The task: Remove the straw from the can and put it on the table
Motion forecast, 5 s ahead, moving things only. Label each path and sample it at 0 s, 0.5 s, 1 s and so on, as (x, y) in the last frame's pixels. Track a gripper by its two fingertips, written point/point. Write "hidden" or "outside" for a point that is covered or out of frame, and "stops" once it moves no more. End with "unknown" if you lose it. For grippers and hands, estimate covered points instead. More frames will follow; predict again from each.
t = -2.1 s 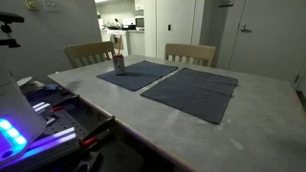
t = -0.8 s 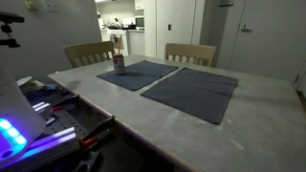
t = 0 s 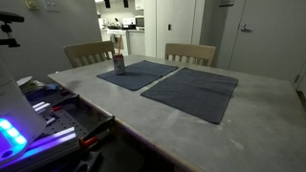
gripper: (126, 8)/(110, 9) (123, 29)/(109, 27) (124, 37)/(110, 34) (125, 44)/(112, 41) (124, 44)/(112, 41) (123, 44)/(111, 42) (121, 46)/(114, 45) (123, 48)/(116, 47) (127, 48)/(116, 46) (126, 46)/(116, 45) (125, 42)/(116, 41)

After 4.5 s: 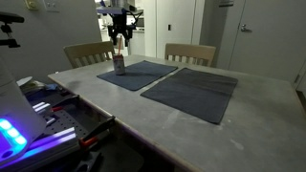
orange straw: (119, 54) (119, 55) (119, 56) (118, 54) (118, 51) (118, 44) (119, 37) (120, 31) (120, 29) (121, 31) (122, 38)
gripper: (126, 46)/(116, 45) (125, 42)/(116, 41) (121, 41)/(120, 41) (120, 41)/(119, 41) (119, 35)/(118, 35) (118, 28)/(117, 28) (118, 20)/(117, 20) (118, 13)/(116, 13) (118, 9)/(117, 10) (120, 10)/(119, 10) (124, 18)/(123, 18)

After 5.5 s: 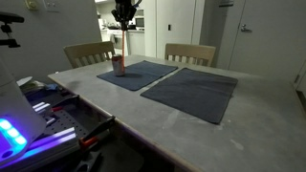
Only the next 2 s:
orange straw: (123, 50) (129, 52) (133, 56) (135, 61) (138, 70)
gripper: (126, 31)/(125, 31) (133, 34)/(131, 34) (137, 39)/(135, 39) (140, 46)/(138, 46) (146, 45)/(138, 45)

